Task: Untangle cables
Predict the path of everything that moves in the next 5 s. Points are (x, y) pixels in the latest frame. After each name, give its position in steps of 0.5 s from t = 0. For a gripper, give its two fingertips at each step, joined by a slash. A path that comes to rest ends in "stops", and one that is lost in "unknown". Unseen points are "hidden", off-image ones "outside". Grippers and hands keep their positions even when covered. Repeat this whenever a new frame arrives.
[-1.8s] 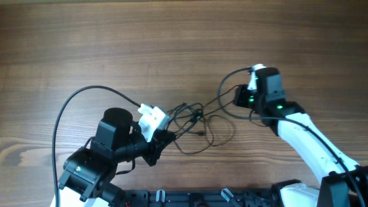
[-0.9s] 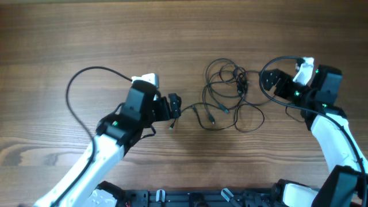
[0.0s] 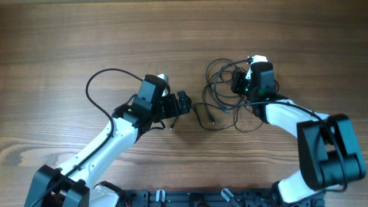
thick black cable: (220, 92) (201, 103) (193, 109) (184, 112) (173, 104) (173, 104) (169, 104) (165, 105) (164, 103) (163, 103) (161, 107)
long thin black cable: (224, 106) (207, 114) (199, 117) (190, 118) (181, 112) (181, 112) (179, 112) (178, 112) (177, 112) (176, 112) (174, 114)
short thin black cable: (243, 90) (225, 101) (215, 105) (204, 106) (192, 94) (191, 92) (189, 91) (187, 89) (187, 89) (185, 89) (183, 92)
robot's left gripper: (167, 107)/(190, 101) (166, 100)/(189, 96) (175, 110)/(195, 110) (178, 108)/(178, 108) (141, 108)/(141, 108) (164, 105)/(166, 105) (154, 113)/(165, 114) (132, 105)/(145, 104) (131, 106)/(138, 107) (133, 113)/(133, 113) (143, 97)/(144, 97)
robot's right gripper: (234, 75)/(245, 76) (214, 84)/(214, 84) (198, 94)/(198, 94) (197, 96)/(197, 96) (232, 97)/(233, 98) (205, 94)/(216, 93) (190, 100)/(202, 97) (191, 102)/(204, 102) (192, 102)/(206, 101) (192, 102)/(207, 101) (174, 106)/(190, 101)

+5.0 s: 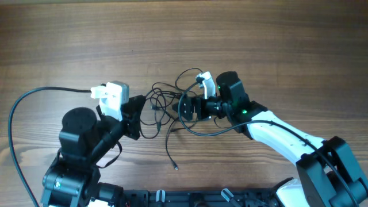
thick black cable: (161, 107) (161, 106) (158, 97) (103, 102) (109, 98) (161, 85) (172, 83) (167, 95) (167, 102) (167, 102) (170, 101)
long thin black cable: (174, 114) (177, 114) (181, 112) (158, 118) (135, 122) (164, 105) (173, 99) (172, 100) (173, 100) (173, 100) (176, 100)
short thin black cable: (183, 92) (183, 93) (183, 97) (155, 108) (131, 109) (173, 89) (186, 81) (186, 84) (189, 85) (191, 81) (194, 81)
robot's left gripper: (143, 97)/(144, 97) (147, 94)/(147, 94) (138, 80)/(138, 80) (13, 74)/(13, 74) (95, 27)/(95, 27) (190, 35)/(190, 35) (137, 69)/(137, 69) (128, 72)/(128, 72) (125, 76)/(129, 75) (154, 97)/(176, 87) (184, 124)/(197, 104)
robot's right gripper: (174, 106)/(190, 101) (181, 105)/(199, 87) (180, 85)/(180, 85) (251, 75)/(251, 75) (200, 93)/(210, 80) (224, 82)/(236, 81) (204, 87)/(218, 77) (191, 81)/(201, 63) (190, 64)/(190, 64) (197, 68)/(214, 57) (225, 65)/(243, 67)

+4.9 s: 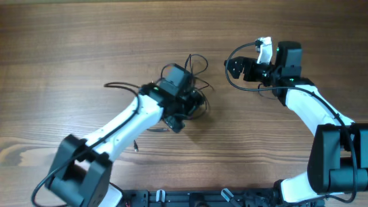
thick black cable: (170, 102) (171, 97) (162, 105) (156, 112) (156, 112) (156, 112) (157, 109) (143, 113) (121, 107) (133, 106) (142, 100)
long thin black cable: (175, 100) (177, 98) (171, 107) (167, 114) (167, 114) (167, 114) (185, 111) (210, 114) (194, 115) (171, 111) (166, 110)
short thin black cable: (194, 81) (192, 81) (182, 93) (175, 101) (175, 101) (176, 101) (198, 98) (240, 103) (242, 108) (223, 110) (213, 110)
robot's left gripper: (185, 124)/(202, 104) (176, 103)/(176, 103) (159, 92)/(159, 92) (142, 92)/(142, 92) (141, 96)/(141, 96) (142, 97)/(142, 97) (146, 106)/(146, 106) (77, 105)/(77, 105) (17, 79)/(17, 79) (90, 70)/(90, 70) (132, 52)/(132, 52)
robot's right gripper: (225, 63)/(243, 65) (225, 72)/(242, 76) (202, 86)/(216, 85) (185, 112)/(198, 104) (199, 115)/(213, 103) (172, 115)/(181, 104) (201, 81)/(201, 81) (276, 92)/(276, 93) (297, 105)/(298, 105) (255, 79)/(268, 84) (194, 107)/(206, 95)

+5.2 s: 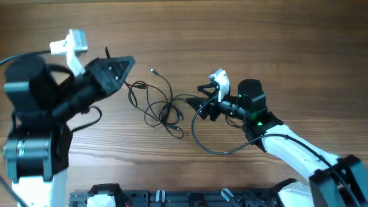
thick black cable: (145, 97) (143, 97) (141, 97) (105, 97) (70, 97) (35, 98) (16, 77) (17, 74) (22, 78) stops
long thin black cable: (166, 109) (161, 109) (161, 109) (182, 103) (204, 96) (225, 89) stops
short thin black cable: (210, 110) (210, 112) (210, 112) (225, 108) (239, 104) (254, 101) stops
robot's left gripper: (132, 58)/(132, 58) (130, 66)/(131, 66) (130, 65)/(130, 65) (60, 35)/(60, 35) outside outside outside (21, 49)/(21, 49) (21, 69)/(31, 42) (123, 60)/(146, 43) (118, 85)/(148, 69)
robot's right gripper: (188, 99)/(198, 89) (161, 117)/(168, 103) (137, 122)/(142, 109) (188, 117)/(188, 117) (267, 92)/(267, 93) (256, 90)/(279, 98) (256, 91)/(279, 99) (257, 89)/(279, 97) stops

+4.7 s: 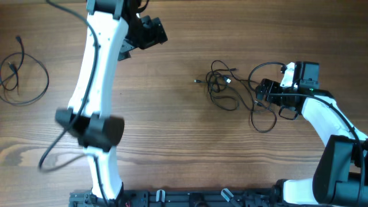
long thin black cable: (225, 89) (225, 89) (225, 89) (225, 89) (227, 86) (193, 85) (166, 82) (160, 76) (154, 69) (155, 73) (156, 76)
short thin black cable: (254, 101) (254, 101) (254, 101) (254, 101) (253, 101) (216, 102) (185, 101) (177, 92) (170, 83) (170, 86) (170, 88)
robot's left gripper: (131, 55)/(160, 43) (151, 96)/(175, 83) (213, 80)/(227, 73) (221, 70)/(234, 62) (241, 63)/(241, 63) (213, 72)/(213, 72) (174, 56)/(174, 56) (148, 37)/(148, 37) (134, 28)/(134, 28) (137, 31)/(137, 31) (156, 41)/(156, 41)
robot's right gripper: (257, 89)/(279, 97) (255, 89)/(276, 100) (244, 105)/(261, 120) (256, 111)/(278, 113) (257, 107)/(278, 111) (255, 111)/(276, 120) (244, 113)/(262, 115) (211, 126)/(225, 118) (170, 119)/(188, 108) (145, 89)/(155, 94) (158, 67)/(165, 77)

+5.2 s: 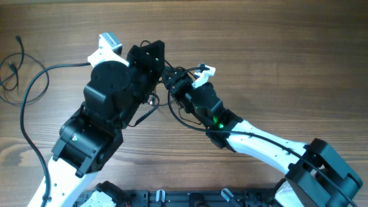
long thin black cable: (156, 78) (156, 78) (151, 85) (164, 78) (94, 43) (84, 35) (88, 34) (92, 34) stops
short thin black cable: (170, 89) (170, 89) (170, 118) (244, 101) (266, 89) (254, 84) (234, 81) (214, 78) (214, 80) (219, 82) (224, 85)
robot's left gripper: (161, 43)/(161, 43) (159, 43)/(159, 43) (110, 26)/(110, 26) (57, 41)/(57, 41) outside outside (69, 41)/(87, 20) (104, 48)/(121, 26) (178, 85)/(203, 84) (206, 91)/(232, 101) (208, 84)/(208, 84)
robot's right gripper: (161, 67)/(168, 78) (165, 74)/(165, 74) (184, 117)/(184, 117) (268, 102)/(269, 102) (271, 105)/(271, 105) (260, 107)/(260, 107) (235, 93)/(236, 93) (210, 72)/(210, 72) (226, 69)/(226, 69) (234, 72)/(234, 73) (252, 62)/(256, 76)

